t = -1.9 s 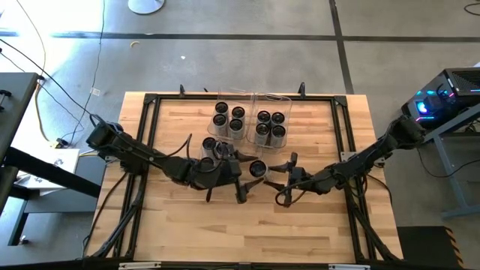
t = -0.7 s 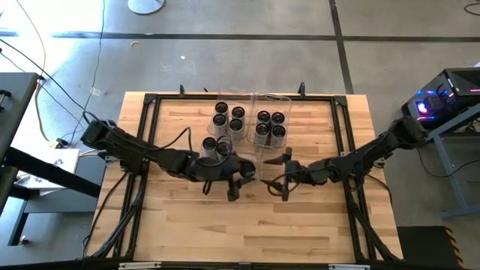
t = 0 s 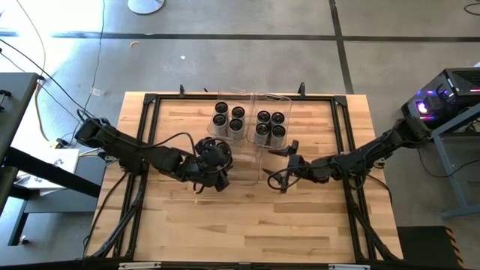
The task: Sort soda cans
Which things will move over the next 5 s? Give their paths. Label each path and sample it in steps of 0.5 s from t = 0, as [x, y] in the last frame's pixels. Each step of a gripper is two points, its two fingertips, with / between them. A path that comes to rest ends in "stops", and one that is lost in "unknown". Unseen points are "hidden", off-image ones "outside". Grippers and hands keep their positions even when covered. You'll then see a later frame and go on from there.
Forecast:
silver soda can: [223, 160] [223, 163] [223, 166] [223, 167] [223, 167] [223, 167] [223, 167] [222, 167] [218, 167] stops
robot's left gripper: [226, 153]/[232, 164] [228, 154]/[236, 165] [228, 154]/[237, 164] [226, 156]/[236, 166] [225, 156]/[236, 167] [224, 154]/[234, 167] [211, 157]/[220, 171] [176, 158]/[188, 168] [170, 163]/[183, 170] [175, 167]/[187, 174] [175, 171]/[187, 179]
robot's right gripper: [262, 168]/[267, 152] [262, 169]/[267, 152] [263, 169]/[267, 153] [263, 169]/[267, 153] [263, 169]/[267, 153] [263, 170]/[267, 153] [251, 177]/[252, 164] [230, 170]/[231, 164] [226, 171]/[226, 167] [224, 172]/[225, 167] [240, 164]/[241, 160]

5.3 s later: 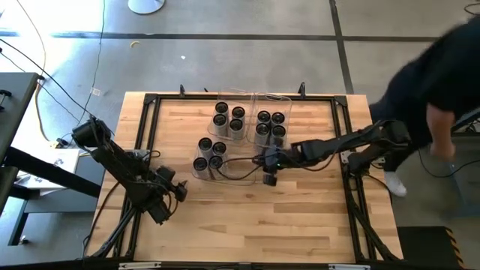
silver soda can: [217, 167] [217, 167] [217, 167] [218, 169] [219, 178] [215, 181] [215, 181] [214, 181] [207, 180] stops
silver soda can: [207, 149] [207, 149] [207, 149] [207, 152] [203, 164] [197, 169] [197, 169] [195, 170] [188, 173] [184, 174] [184, 175]
silver soda can: [220, 153] [220, 153] [220, 153] [220, 155] [218, 164] [212, 167] [212, 167] [210, 167] [201, 167] [198, 169] [197, 169]
silver soda can: [203, 168] [203, 168] [203, 168] [203, 171] [205, 183] [201, 188] [201, 188] [200, 189] [195, 191] stops
clear plastic bin: [225, 164] [225, 164] [225, 164] [226, 165] [226, 172] [222, 174] [222, 174] [220, 174] [212, 173] [209, 174] [209, 174]
robot's left gripper: [175, 173]/[186, 180] [184, 164]/[193, 174] [184, 154]/[192, 161] [197, 166]/[200, 169] [200, 183]/[200, 183] [191, 190]/[191, 190] [189, 187]/[189, 187] [191, 180]/[191, 180] [187, 189]/[187, 189] [183, 191]/[183, 191] [183, 191]/[183, 191]
robot's right gripper: [256, 163]/[257, 158] [260, 164]/[262, 160] [257, 161]/[259, 158] [257, 163]/[258, 159] [255, 163]/[257, 160] [250, 164]/[252, 160] [254, 163]/[256, 159] [250, 170]/[252, 167] [237, 163]/[239, 159] [235, 156]/[237, 152] [258, 163]/[259, 159]

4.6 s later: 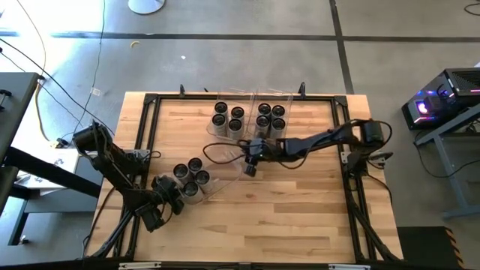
silver soda can: [204, 181] [204, 181] [201, 177] [195, 171] [190, 168] stops
silver soda can: [184, 175] [184, 175] [179, 174] [174, 174] [169, 173] stops
silver soda can: [197, 169] [197, 169] [192, 166] [184, 163] [178, 161] stops
silver soda can: [193, 193] [193, 193] [192, 189] [190, 185] [186, 181] stops
silver soda can: [220, 125] [220, 125] [220, 125] [216, 125] [209, 124] [209, 124] [209, 124] [209, 123] [210, 122] [214, 122] [223, 123]
silver soda can: [235, 130] [235, 130] [235, 130] [231, 130] [223, 131] [223, 131] [223, 131] [223, 131] [222, 131] [226, 131] [235, 133]
silver soda can: [264, 115] [264, 115] [264, 115] [264, 115] [264, 115] [264, 115] [264, 115] [264, 115] [265, 115] [268, 115] [276, 117]
silver soda can: [277, 117] [277, 117] [277, 117] [277, 117] [277, 117] [277, 117] [277, 117] [278, 117] [278, 117] [281, 118] [289, 122]
silver soda can: [262, 127] [262, 127] [262, 127] [262, 127] [262, 127] [262, 127] [262, 127] [262, 127] [262, 127] [265, 127] [271, 128]
clear plastic bin: [209, 174] [209, 174] [203, 169] [195, 163] [189, 159] stops
clear plastic bin: [271, 116] [271, 116] [271, 116] [271, 116] [271, 116] [271, 116] [271, 116] [271, 116] [272, 116] [276, 116] [284, 119]
robot's left gripper: [183, 191]/[183, 191] [184, 190]/[184, 190] [185, 198]/[185, 198] [184, 200]/[184, 200] [185, 201]/[185, 201] [186, 200]/[186, 200] stops
robot's right gripper: [239, 155]/[240, 150] [256, 173]/[257, 169] [234, 175]/[235, 171] [224, 163]/[225, 159] [218, 161]/[219, 157] [231, 156]/[232, 152] [229, 146]/[230, 135] [231, 146]/[230, 136] [229, 140]/[229, 137] [232, 139]/[232, 139] [242, 143]/[242, 143]

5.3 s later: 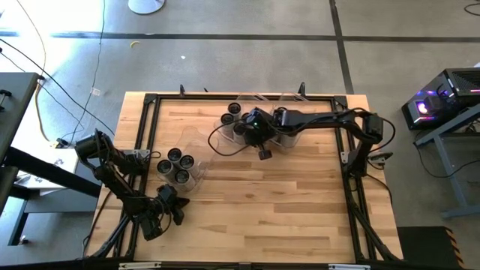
silver soda can: [189, 167] [189, 167] [191, 161] [194, 149] [196, 143] [197, 142] [200, 137] [203, 130] stops
silver soda can: [167, 172] [168, 171] [169, 167] [173, 157] [176, 151] [177, 150] [182, 145] [186, 139] stops
silver soda can: [177, 160] [177, 159] [179, 155] [180, 145] [183, 139] [184, 138] [188, 134] [190, 128] stops
silver soda can: [185, 181] [185, 180] [187, 175] [192, 162] [194, 156] [195, 155] [200, 150] [204, 142] stops
clear plastic bin: [188, 158] [189, 158] [190, 154] [192, 144] [193, 138] [194, 137] [197, 133] [200, 126] stops
robot's left gripper: [190, 200]/[190, 200] [190, 200]/[190, 200] [191, 199]/[191, 199] [200, 178]/[200, 178] [210, 177]/[210, 177] [187, 188]/[187, 188] [190, 165]/[190, 165] [217, 158]/[217, 158] [220, 173]/[220, 173] [193, 176]/[193, 176] [195, 175]/[195, 175]
robot's right gripper: [248, 144]/[248, 144] [254, 148]/[252, 143] [260, 146]/[258, 139] [257, 168]/[255, 160] [254, 171]/[252, 163] [261, 175]/[260, 168] [257, 174]/[257, 167] [277, 163]/[278, 156] [308, 158]/[313, 154] [310, 139]/[312, 138] [306, 124]/[307, 123]

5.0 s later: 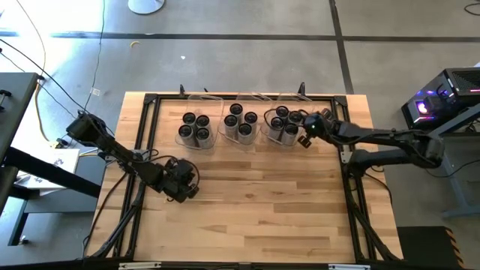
silver soda can: [204, 127] [203, 126] [203, 126] [204, 124] [206, 121] [208, 119] [208, 117] [209, 116] [213, 116] stops
silver soda can: [187, 137] [187, 137] [187, 137] [189, 134] [192, 132] [193, 130] [193, 129] [194, 127] [198, 127] stops
silver soda can: [191, 124] [191, 124] [191, 124] [192, 122] [193, 120] [194, 118] [195, 117] [196, 116] [200, 116] stops
silver soda can: [205, 139] [203, 139] [203, 139] [206, 136] [209, 132] [211, 130] [211, 128] [211, 127] [215, 127] stops
silver soda can: [245, 134] [245, 133] [245, 133] [247, 132] [249, 131] [251, 130] [251, 130] [251, 130] [255, 130] stops
clear plastic bin: [201, 123] [200, 123] [200, 123] [201, 121] [202, 119] [203, 117] [204, 116] [205, 115] [209, 115] stops
robot's left gripper: [195, 175]/[195, 175] [191, 173]/[191, 173] [173, 159]/[177, 160] [175, 144]/[179, 146] [188, 142]/[191, 144] [174, 140]/[177, 141] [173, 131]/[173, 131] [178, 126]/[178, 126] [186, 128]/[186, 128] [192, 133]/[192, 133] [191, 135]/[191, 135]
robot's right gripper: [306, 124]/[307, 123] [300, 118]/[300, 117] [301, 115]/[302, 114] [302, 121]/[303, 120] [292, 133]/[293, 132] [303, 130]/[304, 129] [312, 127]/[313, 126] [307, 124]/[307, 123] [308, 119]/[308, 119] [303, 121]/[303, 121] [306, 117]/[306, 117]

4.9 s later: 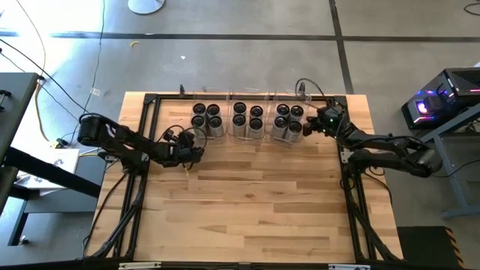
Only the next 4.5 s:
robot's left gripper: [192, 134]/[192, 134] [191, 135]/[191, 135] [192, 135]/[192, 135] [198, 133]/[198, 133] [197, 139]/[197, 139] [202, 139]/[202, 139] [203, 137]/[203, 137] [205, 132]/[205, 132] [198, 136]/[198, 136] [196, 150]/[196, 150]
robot's right gripper: [305, 118]/[305, 118] [315, 108]/[315, 108] [310, 98]/[310, 98] [301, 92]/[301, 92] [311, 79]/[311, 79] [325, 90]/[325, 90] [313, 130]/[313, 130] [305, 143]/[305, 143] [300, 149]/[300, 149] [300, 149]/[300, 149]

